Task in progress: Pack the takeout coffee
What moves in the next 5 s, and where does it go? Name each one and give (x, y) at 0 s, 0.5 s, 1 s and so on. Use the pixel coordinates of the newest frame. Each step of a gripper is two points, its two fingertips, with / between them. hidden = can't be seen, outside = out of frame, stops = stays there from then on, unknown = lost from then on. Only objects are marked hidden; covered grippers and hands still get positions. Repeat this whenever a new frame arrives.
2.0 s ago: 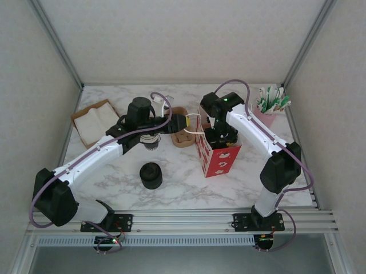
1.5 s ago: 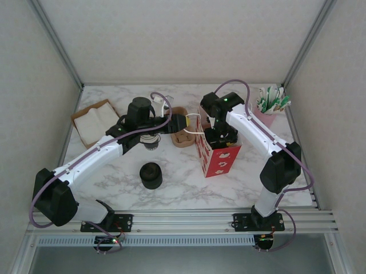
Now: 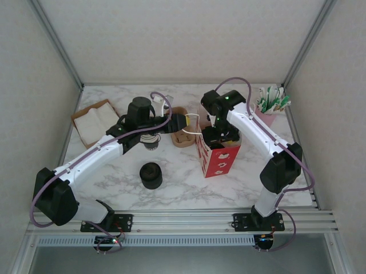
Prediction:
robot's left gripper: (183, 122)/(189, 121) (183, 122)/(189, 121) (183, 122)/(189, 121) (183, 122)/(189, 121) (183, 122)/(189, 121) (183, 122)/(189, 120) (182, 121)/(188, 120) (179, 119)/(188, 117) (174, 116)/(185, 114) (167, 113)/(180, 111) (163, 112)/(177, 110)
robot's right gripper: (209, 146)/(228, 143) (209, 146)/(228, 142) (209, 146)/(228, 142) (209, 146)/(228, 142) (209, 145)/(228, 139) (209, 144)/(228, 139) (212, 144)/(232, 139) (217, 147)/(237, 143) (225, 155)/(245, 151) (227, 157)/(247, 154) (226, 159)/(245, 155)

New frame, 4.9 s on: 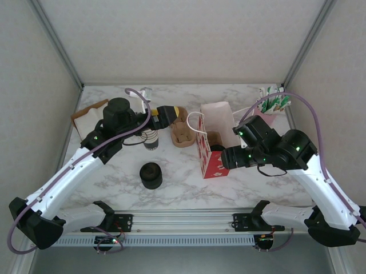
robot's left gripper: (163, 111)/(177, 109) (162, 112)/(176, 110) (160, 113)/(175, 110) (160, 112)/(176, 110) (161, 103)/(178, 102) (151, 96)/(169, 93) (130, 93)/(147, 86) (108, 105)/(125, 94) (116, 105)/(131, 96) (150, 85)/(163, 80) (167, 84)/(179, 80)
robot's right gripper: (226, 158)/(245, 155) (225, 162)/(244, 158) (223, 162)/(243, 158) (222, 162)/(244, 157) (224, 159)/(248, 154) (230, 148)/(255, 143) (251, 131)/(278, 133) (259, 130)/(284, 139) (265, 127)/(283, 136) (269, 105)/(276, 108) (269, 88)/(273, 90)

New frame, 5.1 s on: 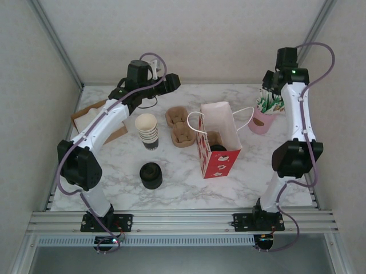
green wrapped straw: (267, 104) (267, 104) (267, 104) (266, 103) (266, 97) (265, 90) (265, 83) (241, 90) (219, 106) (210, 122) (212, 127)
robot's left gripper: (167, 85)/(179, 81) (169, 85)/(181, 81) (169, 84)/(181, 80) (169, 84)/(181, 80) (171, 84)/(183, 81) (165, 83)/(177, 80) (156, 92)/(171, 88) (149, 94)/(165, 90) (148, 98)/(165, 94) stops
robot's right gripper: (269, 86)/(274, 87) (269, 84)/(274, 86) (268, 86)/(271, 87) (270, 88)/(270, 88) (280, 79)/(280, 79) (289, 71)/(289, 71) (279, 68)/(279, 68) (258, 74)/(258, 74) (230, 89)/(230, 89) (216, 109)/(216, 109) (214, 112)/(218, 113)

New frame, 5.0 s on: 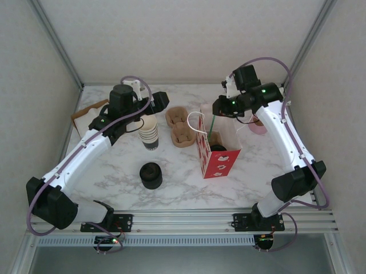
robot's left gripper: (149, 101)/(166, 96) (148, 101)/(166, 96) (148, 102)/(165, 98) (135, 100)/(153, 94) (104, 107)/(121, 95) (95, 118)/(109, 107) (97, 118)/(109, 110) (98, 117)/(107, 112) (98, 122)/(107, 116) (102, 121)/(104, 120) (99, 118)/(99, 118)
robot's right gripper: (214, 112)/(218, 113) (214, 109)/(221, 110) (209, 107)/(226, 109) (219, 100)/(241, 102) (249, 96)/(268, 106) (252, 108)/(270, 120) stops

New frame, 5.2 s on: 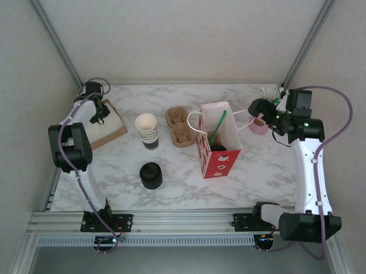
white paper napkin: (106, 119) (106, 119) (106, 119) (106, 119) (106, 118) (105, 114) (101, 100) (127, 70) (162, 60) (198, 62) (228, 72)
robot's left gripper: (95, 119)/(101, 115) (100, 128)/(106, 124) (100, 125)/(104, 123) (99, 123)/(102, 122) (98, 122)/(100, 121) (95, 114)/(95, 114) (93, 99)/(93, 99) (121, 72)/(121, 72) (155, 56)/(155, 56) (194, 64)/(194, 64) (218, 70)/(218, 70)

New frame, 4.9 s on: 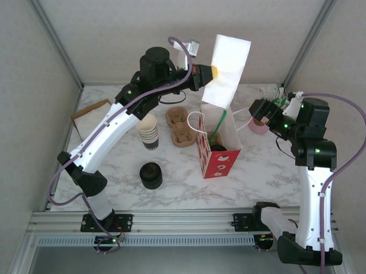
white paper napkin: (226, 71) (233, 74) (232, 96) (230, 103) (227, 110) (223, 115) (221, 119) (220, 121) (220, 120) (221, 127) (214, 136)
robot's left gripper: (215, 70)/(215, 70) (223, 74)/(223, 74) (223, 96)/(223, 96) (220, 101)/(220, 101) (219, 112)/(219, 112) (216, 116)/(216, 116) (215, 119)/(215, 119) (213, 121)/(213, 121) (214, 119)/(214, 119) (214, 124)/(214, 123) (213, 120)/(221, 116)
robot's right gripper: (253, 106)/(268, 118) (249, 106)/(262, 112) (251, 107)/(265, 113) (257, 114)/(274, 125) (254, 120)/(271, 131) (253, 121)/(270, 132) (253, 123)/(270, 134) stops

